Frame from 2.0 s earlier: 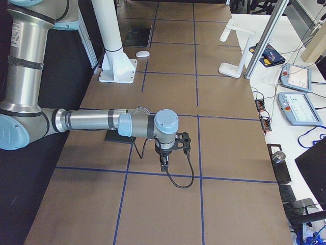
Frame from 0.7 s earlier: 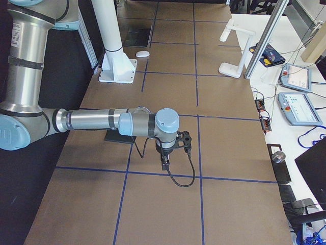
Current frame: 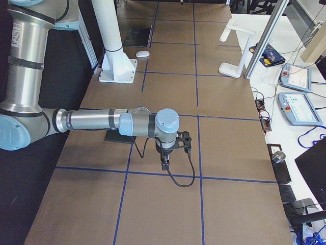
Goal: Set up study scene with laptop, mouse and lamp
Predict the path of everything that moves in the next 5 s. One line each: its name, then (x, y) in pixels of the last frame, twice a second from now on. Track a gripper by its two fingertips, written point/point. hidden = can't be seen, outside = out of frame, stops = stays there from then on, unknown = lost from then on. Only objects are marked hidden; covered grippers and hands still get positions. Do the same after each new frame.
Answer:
robot's left gripper: (189, 2)/(183, 5) (179, 10)/(170, 10) (167, 17)/(157, 15) (160, 21)/(150, 17) (158, 21)/(148, 17) (159, 18)/(150, 14) (162, 14)/(152, 13) (160, 16)/(150, 14) (159, 18)/(149, 16) (158, 20)/(149, 18) (154, 20)/(153, 20)

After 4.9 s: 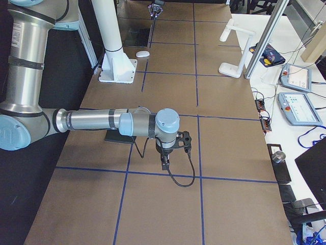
grey laptop: (142, 34) (150, 35) (159, 36) (167, 37) (183, 45) (196, 52) (197, 54) stops
robot's left gripper: (154, 20)/(152, 20) (156, 19)/(156, 19) (166, 16)/(166, 16) (183, 17)/(183, 17) (200, 23)/(199, 23) (210, 34)/(210, 34) (211, 38)/(211, 38) (213, 37)/(210, 37) (212, 28)/(207, 29) (208, 14)/(199, 16) (203, 5)/(196, 8)
robot's right gripper: (163, 149)/(164, 167) (163, 149)/(165, 167) (163, 149)/(165, 167) (163, 149)/(165, 167) (163, 149)/(164, 167) (163, 149)/(165, 167) (163, 149)/(165, 166) (163, 149)/(165, 166) (163, 148)/(165, 166) (163, 148)/(165, 166) (165, 142)/(167, 159)

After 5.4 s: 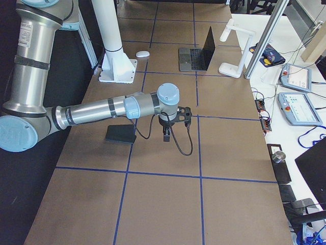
black mouse pad: (121, 134) (121, 134) (121, 134) (121, 134) (121, 134) (121, 134) (121, 134) (127, 127) (139, 117) (150, 106) (163, 96)
robot's right gripper: (167, 125)/(166, 141) (156, 116)/(154, 131) (143, 126)/(140, 140) (135, 138)/(133, 152) (132, 137)/(130, 151) (130, 137)/(128, 149) (129, 139)/(128, 146) (129, 140)/(129, 140) (136, 127)/(136, 127) (155, 113)/(155, 113) (177, 90)/(177, 90)

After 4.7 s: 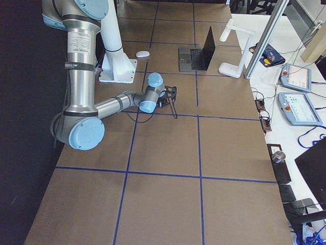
black mouse pad: (155, 101) (169, 93) (183, 84) (193, 79) stops
robot's left gripper: outside/(186, 1) outside/(186, 1) outside/(186, 2) outside/(186, 2) outside/(186, 0) (187, 2)/(184, 5) (180, 18)/(177, 22) (167, 32)/(165, 37) (154, 41)/(154, 46) (146, 45)/(148, 51) (143, 48)/(145, 54)
robot's right gripper: (164, 104)/(164, 104) (185, 83)/(185, 83) (198, 79)/(198, 79) (202, 80)/(202, 80) (202, 79)/(201, 83) (204, 83)/(204, 93) (203, 92)/(207, 103) (190, 112)/(196, 125) (172, 140)/(180, 156) (164, 149)/(171, 167) (164, 150)/(170, 167)

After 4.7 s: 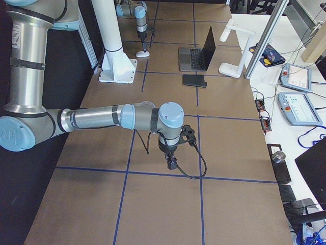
white computer mouse: (143, 54) (143, 54) (143, 54) (146, 55) (156, 57) (166, 61) (175, 67) (185, 72) (190, 75) stops
robot's left gripper: (144, 46)/(146, 52) (143, 49)/(145, 56) (143, 51)/(145, 57) (145, 52)/(145, 57) (154, 54)/(154, 58) (171, 59)/(171, 63) (184, 64)/(184, 69) (190, 71)/(190, 76) (192, 72)/(192, 78) (194, 69)/(195, 76) (186, 60)/(187, 66)
robot's right gripper: (164, 150)/(170, 167) (164, 150)/(170, 167) (164, 150)/(170, 167) (164, 150)/(169, 167) (163, 151)/(169, 169) (164, 152)/(169, 170) (166, 152)/(168, 170) (163, 155)/(165, 173) (157, 158)/(161, 176) (156, 160)/(160, 178) (155, 161)/(159, 179)

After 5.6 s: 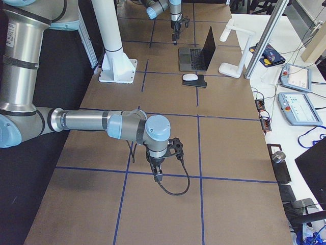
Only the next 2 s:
robot's left gripper: (179, 39)/(176, 45) (182, 18)/(177, 23) outside/(179, 3) outside outside

